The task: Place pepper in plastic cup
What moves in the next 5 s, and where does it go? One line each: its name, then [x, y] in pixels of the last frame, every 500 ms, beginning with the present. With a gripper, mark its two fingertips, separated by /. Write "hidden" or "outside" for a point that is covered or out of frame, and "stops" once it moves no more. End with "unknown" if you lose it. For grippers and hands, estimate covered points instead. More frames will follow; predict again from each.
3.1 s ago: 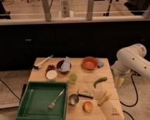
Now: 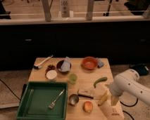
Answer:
green chili pepper: [100, 81] [100, 81] [100, 81] [100, 81] [100, 81] [100, 81] [100, 81] [100, 81] [99, 80] [97, 79] [96, 79]
robot's right gripper: [113, 105]/[107, 87] [114, 108]/[107, 90] [114, 109]/[107, 92] [116, 107]/[109, 90] [115, 99]/[108, 83] [110, 93]/[102, 78] [107, 89]/[100, 76] [106, 88]/[100, 77] [104, 85]/[102, 82] [103, 83]/[103, 82] [104, 79]/[104, 78]

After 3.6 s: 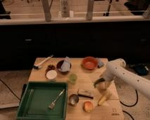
green chili pepper: [100, 81] [98, 80] [97, 79] [96, 78] [94, 78] [93, 77] [92, 76] [90, 76] [88, 77] [87, 79] [85, 80]
robot's right gripper: [106, 88]/[101, 78] [103, 84]/[102, 82] [104, 83]/[103, 82] [104, 78]/[104, 77] [103, 77]/[102, 76] [101, 76]/[100, 75] [97, 74]/[97, 74] [92, 74]/[91, 73] [89, 75]/[88, 74] [86, 76]/[86, 75] [82, 77]/[82, 76]

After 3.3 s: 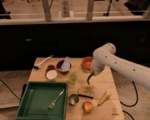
green chili pepper: [91, 76] [89, 77] [87, 78] [86, 79] [84, 81] [82, 82] [80, 83] [79, 84] [77, 86] [75, 87] [73, 88]
robot's right gripper: [93, 74]/[93, 73] [91, 74]/[91, 73] [87, 75]/[86, 74] [83, 76]/[83, 76] [81, 78]/[80, 76] [78, 78]/[77, 77] [76, 79]/[74, 78] [77, 81]/[72, 77] [76, 81]/[70, 78] [78, 83]/[68, 77] [78, 84]/[67, 78]

